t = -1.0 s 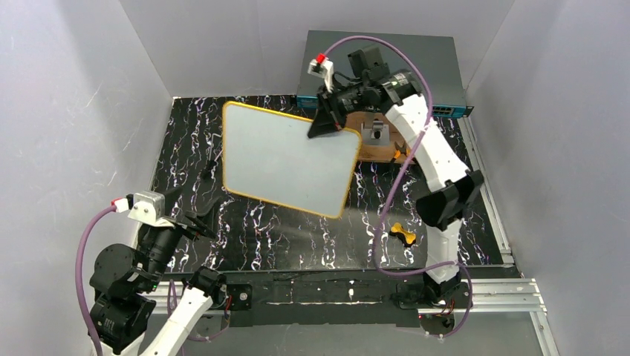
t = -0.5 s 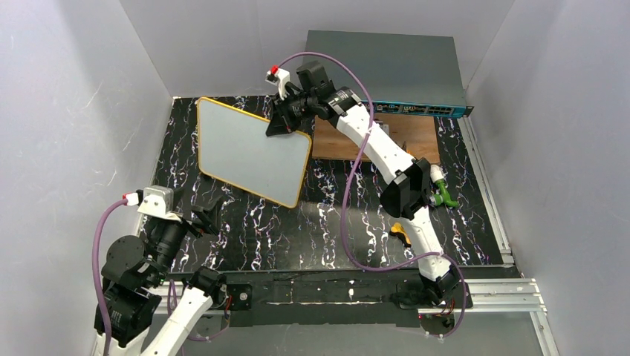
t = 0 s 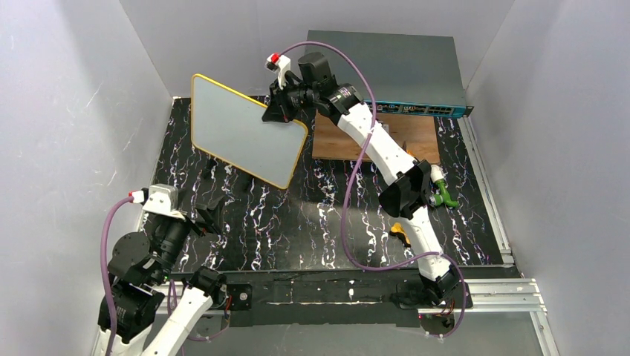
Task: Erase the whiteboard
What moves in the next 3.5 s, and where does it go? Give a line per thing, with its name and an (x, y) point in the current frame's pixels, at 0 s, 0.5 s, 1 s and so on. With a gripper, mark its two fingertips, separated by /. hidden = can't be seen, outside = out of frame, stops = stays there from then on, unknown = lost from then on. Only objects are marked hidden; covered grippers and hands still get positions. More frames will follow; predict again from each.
yellow-framed whiteboard: (245, 133) (241, 132) (238, 140) (237, 139) (240, 145) (245, 148) stops
robot's left gripper: (190, 186)/(225, 195) (191, 187)/(225, 196) (193, 187)/(227, 196) (193, 187)/(227, 196) (193, 187)/(228, 196) (203, 189)/(235, 199) (219, 181)/(248, 186) (207, 173)/(239, 176)
robot's right gripper: (263, 116)/(263, 116) (258, 118)/(259, 117) (255, 123)/(256, 123) (251, 123)/(253, 121) (245, 125)/(254, 113) (257, 111)/(268, 90) (371, 138)/(392, 110) (439, 170)/(474, 166)

